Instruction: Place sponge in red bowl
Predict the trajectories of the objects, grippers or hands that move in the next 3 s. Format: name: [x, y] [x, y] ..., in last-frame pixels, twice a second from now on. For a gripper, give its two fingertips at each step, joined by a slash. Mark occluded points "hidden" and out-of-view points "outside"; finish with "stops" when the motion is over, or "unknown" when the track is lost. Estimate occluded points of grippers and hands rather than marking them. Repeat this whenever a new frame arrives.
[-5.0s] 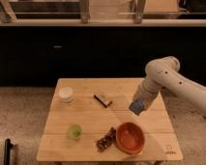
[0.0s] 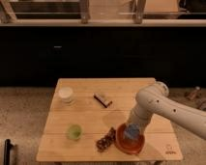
blue sponge: [132, 132] [132, 132] [132, 133] [132, 135] [130, 138] stops
robot's right gripper: [134, 129]/[131, 127] [134, 129]/[131, 128] [133, 130]/[131, 128] [132, 131]/[131, 131] [131, 135]/[129, 134] [134, 138]/[124, 132] [142, 141]/[119, 128]

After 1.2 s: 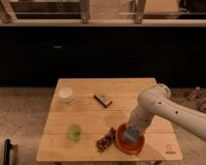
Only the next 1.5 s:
blue sponge: [132, 134] [131, 137] [130, 138] [130, 138]
robot's right gripper: [133, 130]/[131, 129] [132, 133]/[130, 132] [131, 136]/[128, 134] [137, 139]/[122, 131]

